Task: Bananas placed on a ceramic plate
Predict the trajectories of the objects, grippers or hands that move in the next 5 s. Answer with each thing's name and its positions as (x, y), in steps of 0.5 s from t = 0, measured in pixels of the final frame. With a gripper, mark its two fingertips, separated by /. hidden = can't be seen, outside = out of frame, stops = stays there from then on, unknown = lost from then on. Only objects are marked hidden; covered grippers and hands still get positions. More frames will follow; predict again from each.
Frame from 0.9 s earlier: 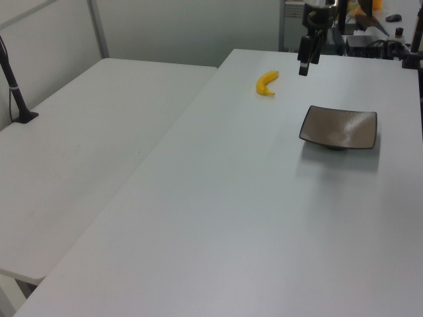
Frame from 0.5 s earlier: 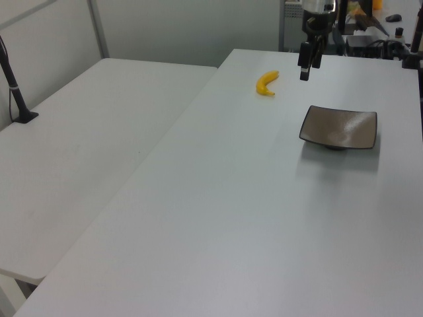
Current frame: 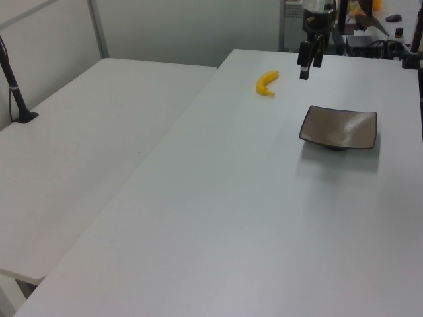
yellow banana: (266, 83) (266, 83) (266, 83) (266, 83) (266, 83) (266, 83) (266, 83) (266, 83) (265, 72) (267, 65) (276, 71)
gripper: (316, 68)/(304, 79) (305, 66)/(287, 74) (290, 64)/(267, 67) (287, 61)/(264, 62) (280, 60)/(258, 58) (278, 70)/(257, 69) (275, 86)/(255, 85) (266, 86)/(258, 86) (263, 77)/(256, 76) (263, 67)/(256, 67) (273, 73)/(265, 74)

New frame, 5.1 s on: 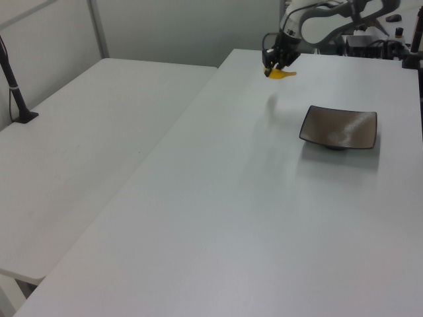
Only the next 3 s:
yellow banana: (278, 72) (299, 81) (325, 85) (340, 124) (337, 127) stops
gripper: (275, 75)/(267, 75) (298, 84)/(290, 86) (325, 88)/(317, 92) (337, 84)/(317, 93) (322, 69)/(308, 81) (321, 63)/(314, 76) (318, 69)/(311, 83)

